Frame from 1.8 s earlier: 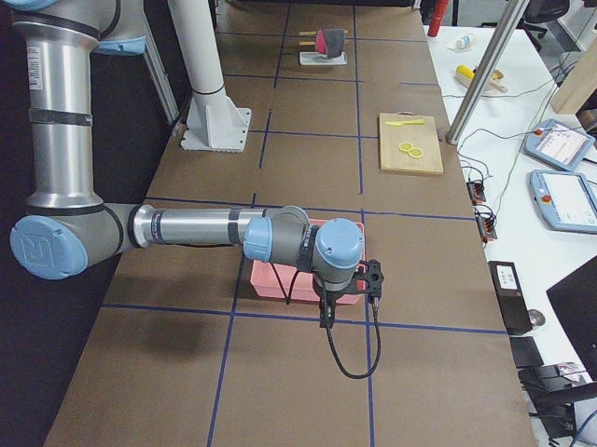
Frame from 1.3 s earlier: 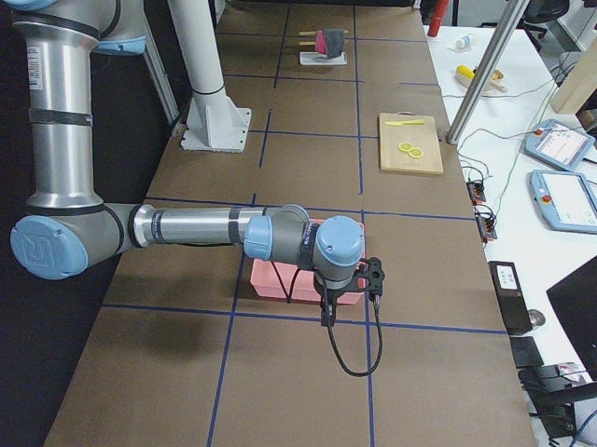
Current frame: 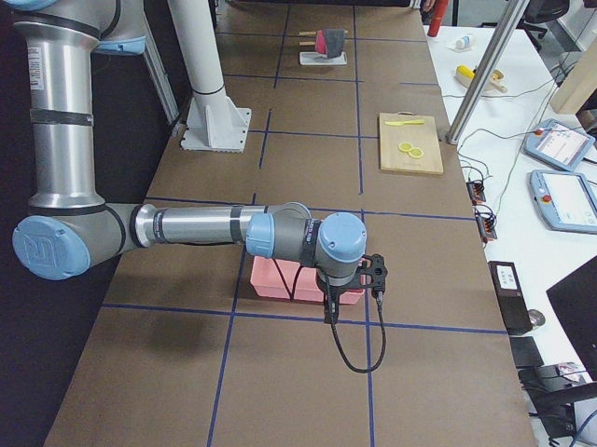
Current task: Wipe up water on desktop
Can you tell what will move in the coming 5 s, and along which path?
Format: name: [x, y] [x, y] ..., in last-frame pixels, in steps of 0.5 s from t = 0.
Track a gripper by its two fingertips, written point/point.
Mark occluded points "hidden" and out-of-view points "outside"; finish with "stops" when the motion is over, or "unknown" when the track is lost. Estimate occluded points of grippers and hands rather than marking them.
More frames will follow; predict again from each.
robot's left gripper: outside outside outside [337, 4]/[339, 8] [334, 19]/[337, 23] [333, 25]/[335, 29] [333, 28]/[335, 30] [334, 29]/[335, 30] [333, 30]/[334, 30] [331, 30]/[331, 31] [333, 22]/[333, 23]
robot's right gripper: [330, 279]/[329, 314] [337, 272]/[338, 307] [344, 266]/[347, 301] stops

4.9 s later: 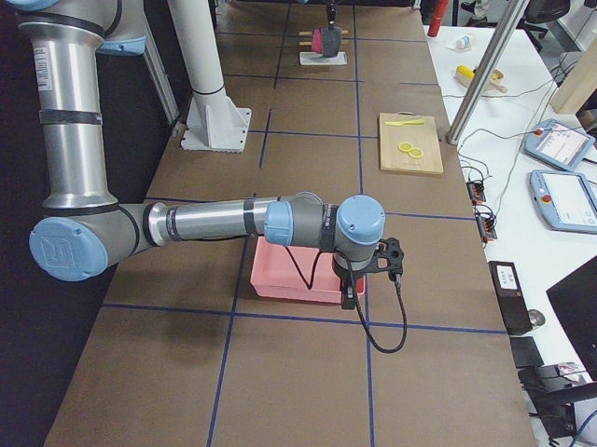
grey and pink cloth: [327, 41] [337, 30] [346, 24] [353, 27] [360, 29] [358, 42] [353, 58] [349, 73] [344, 80] [339, 83] [334, 86]
robot's left gripper: [332, 25]/[333, 25] [337, 16]/[337, 16] [352, 7]/[352, 7] outside [366, 12]/[366, 12] [366, 25]/[366, 25] [362, 43]/[362, 43] [355, 59]/[355, 60] [346, 68]/[347, 68] [340, 71]/[341, 71] [338, 70]/[339, 70]
robot's right gripper: [344, 267]/[346, 301] [347, 262]/[349, 296] [359, 244]/[363, 277] [372, 210]/[378, 239] [381, 152]/[384, 179] [361, 99]/[368, 123] [336, 85]/[348, 101] [328, 78]/[340, 90] [325, 77]/[337, 90] stops

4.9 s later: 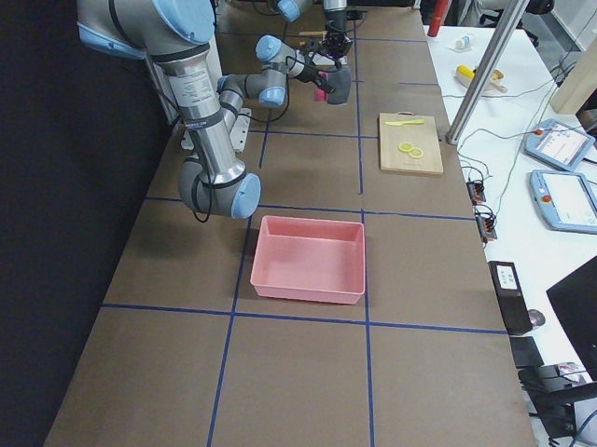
grey and pink cloth: [334, 86] [334, 86] [334, 86] [333, 86] [332, 87] [331, 105] [329, 128] [330, 151] [335, 178] [331, 186] [320, 179]
robot's left gripper: [338, 70]/[339, 70] [339, 71]/[339, 71] [339, 71]/[339, 71] [334, 69]/[343, 70] [331, 65]/[348, 66] [340, 45]/[356, 47] [337, 14]/[349, 19] outside/[336, 6] outside stops
robot's right gripper: [323, 78]/[335, 90] [324, 79]/[334, 89] [328, 82]/[329, 83] [328, 82]/[328, 82] [328, 82]/[328, 82] [326, 96]/[326, 96] [328, 123]/[328, 123] [333, 147]/[333, 147] [339, 171]/[340, 171] [331, 186]/[332, 186] [316, 173]/[316, 173]

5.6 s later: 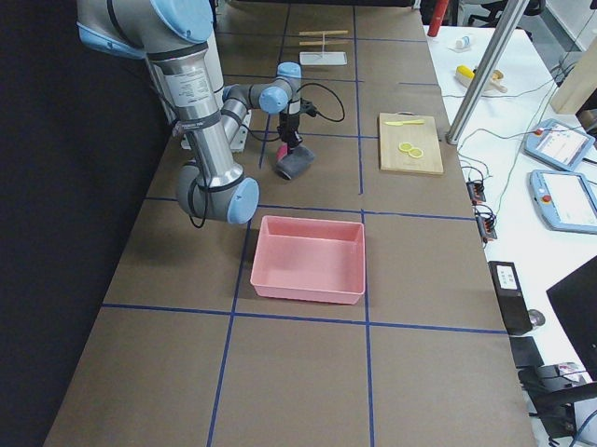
grey and pink cloth: [295, 161] [308, 167] [321, 174] [334, 180] [338, 182] [333, 181] [297, 169] [290, 155] [301, 160] [302, 191] [304, 222]
robot's right gripper: [291, 154]/[291, 155] [288, 152]/[289, 152] [314, 166]/[315, 167] [339, 177]/[339, 178] [344, 182]/[345, 182] [319, 168]/[319, 169] [284, 157]/[284, 157] [285, 147]/[285, 148] [309, 138]/[309, 139] [320, 159]/[321, 159] [310, 198]/[310, 199]

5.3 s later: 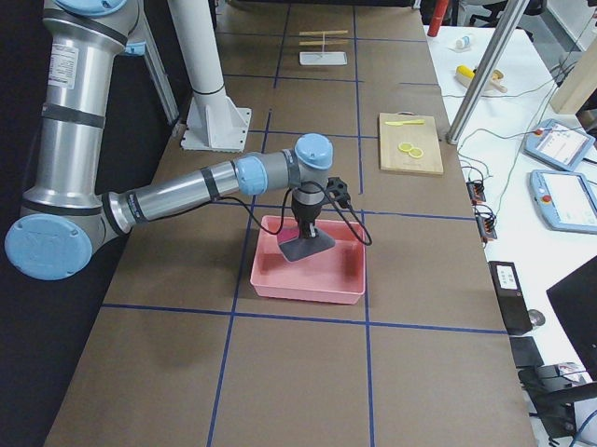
grey and pink cloth: [305, 243] [307, 257] [309, 271] [309, 271] hidden hidden hidden hidden hidden hidden hidden
robot's right gripper: [302, 235]/[303, 236] [307, 245]/[310, 252] [317, 237]/[323, 263] [321, 263]/[322, 295] [315, 284]/[318, 318] [315, 290]/[315, 324] [316, 290]/[315, 325] [316, 291]/[315, 325] [318, 290]/[316, 325] stops

